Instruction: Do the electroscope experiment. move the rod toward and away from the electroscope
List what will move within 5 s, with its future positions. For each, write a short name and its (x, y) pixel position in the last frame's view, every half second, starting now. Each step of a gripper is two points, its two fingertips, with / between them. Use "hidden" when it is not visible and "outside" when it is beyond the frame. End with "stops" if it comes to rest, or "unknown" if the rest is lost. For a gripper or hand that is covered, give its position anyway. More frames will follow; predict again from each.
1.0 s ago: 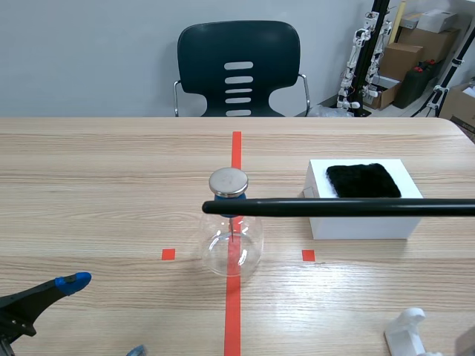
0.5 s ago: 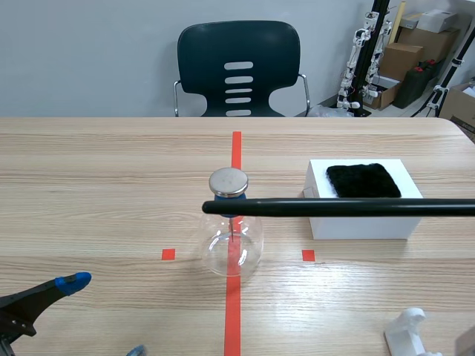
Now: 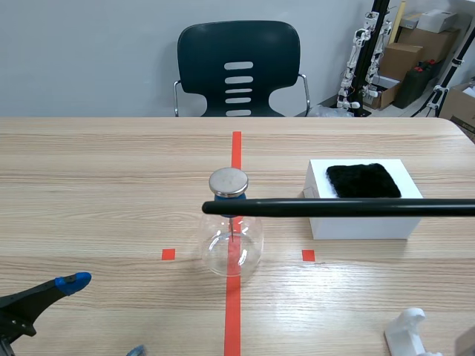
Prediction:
black rod: (341, 208) (356, 118) (319, 36) (324, 38) (346, 69) (346, 85) (346, 96) (346, 96) (346, 95) (346, 93) (349, 89)
robot's right gripper: outside outside outside outside (404, 57)/(405, 46) (380, 83)/(380, 74) (381, 83)/(380, 74) (381, 86)/(380, 77) (380, 82)/(380, 73) (380, 82)/(380, 73) (407, 62)/(408, 51)

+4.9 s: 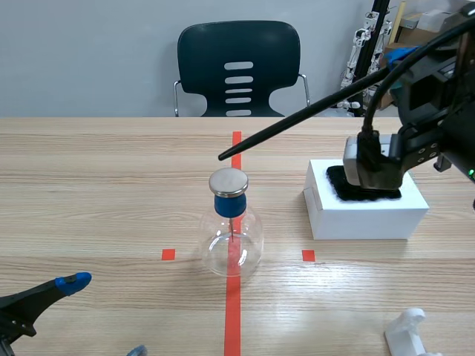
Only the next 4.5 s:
black rod: (346, 92) (362, 76) (367, 109) (359, 196) (357, 207) stops
robot's right gripper: (392, 77)/(393, 68) outside outside outside stops

